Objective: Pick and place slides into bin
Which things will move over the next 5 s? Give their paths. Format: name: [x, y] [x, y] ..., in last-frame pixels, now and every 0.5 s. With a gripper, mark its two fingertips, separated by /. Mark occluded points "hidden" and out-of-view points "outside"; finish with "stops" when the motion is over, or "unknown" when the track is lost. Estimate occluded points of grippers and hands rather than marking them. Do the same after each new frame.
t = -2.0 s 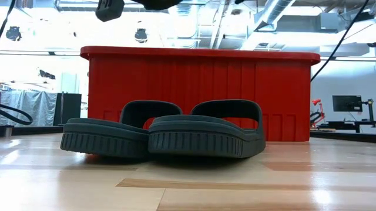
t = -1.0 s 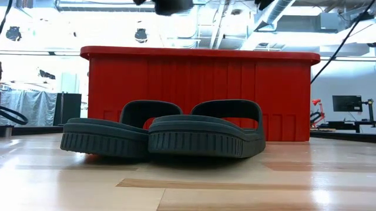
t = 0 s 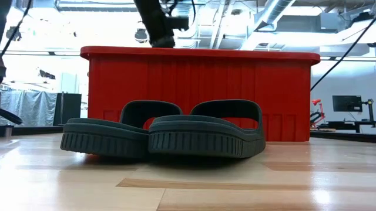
robot's left gripper: [173, 65]/[173, 65] [171, 83]/[171, 83] [165, 90]/[165, 90] [166, 92]/[166, 92] [163, 95]/[163, 95] [163, 102]/[163, 103] [162, 102]/[162, 103] [157, 99]/[157, 101] [174, 54]/[174, 53] outside outside

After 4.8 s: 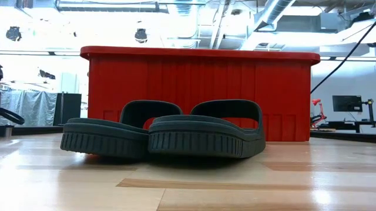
black slide sandal: [208, 131] [208, 131] [208, 131] [208, 131] [208, 131] [208, 131] [208, 132] [213, 131] [229, 104] [236, 55] [220, 30]
robot's right gripper: outside outside outside outside outside [237, 54]/[240, 66] [239, 113]/[241, 111] [239, 119]/[240, 117] [245, 117]/[245, 117] [245, 65]/[245, 65] outside

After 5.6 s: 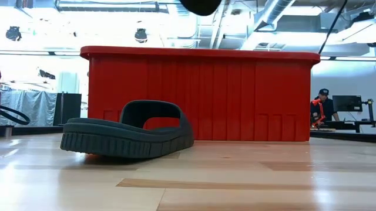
black slide sandal: [201, 1] [209, 14] [212, 39] hidden hidden hidden hidden hidden hidden hidden hidden
robot's right gripper: outside [215, 13]/[215, 13] [213, 47]/[213, 47] [211, 72]/[211, 72] [208, 96]/[208, 96] [205, 116]/[205, 116] [206, 116]/[206, 116] [206, 118]/[207, 116] [205, 115]/[207, 111] [205, 99]/[206, 96] [203, 60]/[205, 59]

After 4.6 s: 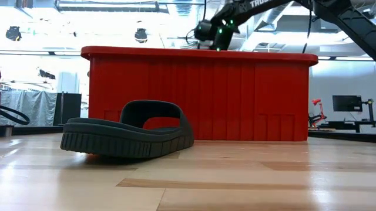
black slide sandal: [130, 132] [130, 132] [130, 132] [130, 132] [130, 132] [130, 132] [130, 132] [130, 132] [130, 132] [129, 131] [150, 125]
robot's right gripper: [204, 92]/[206, 90] [204, 50]/[205, 50] [206, 4]/[206, 12] outside [179, 31]/[186, 40] [180, 67]/[186, 73] [173, 82]/[181, 88] [169, 83]/[176, 91] [171, 88]/[179, 94] [160, 125]/[172, 123] [174, 136]/[175, 136]

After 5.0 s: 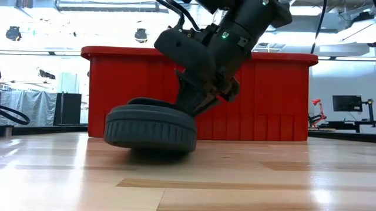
black slide sandal: [150, 125] [167, 81] [172, 47] [182, 32] [194, 23] [205, 14] [217, 36] hidden hidden hidden hidden
robot's right gripper: [174, 136]/[175, 136] [173, 116]/[174, 116] [175, 63]/[175, 63] outside outside [203, 9]/[203, 9] [217, 52]/[217, 52] [222, 76]/[222, 76] [225, 91]/[225, 91] [227, 101]/[227, 101] [229, 107]/[229, 107]

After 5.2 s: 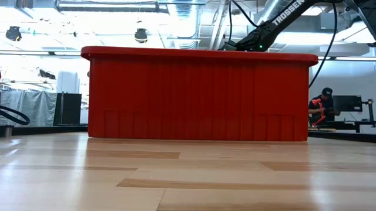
robot's right gripper: [229, 109]/[229, 109] [225, 107]/[225, 107] [228, 110]/[228, 109] [227, 110]/[228, 109] [225, 110]/[226, 109] [225, 110]/[226, 109] [224, 111]/[227, 108] [225, 111]/[227, 108] [220, 93]/[223, 91] [223, 23]/[225, 26] outside

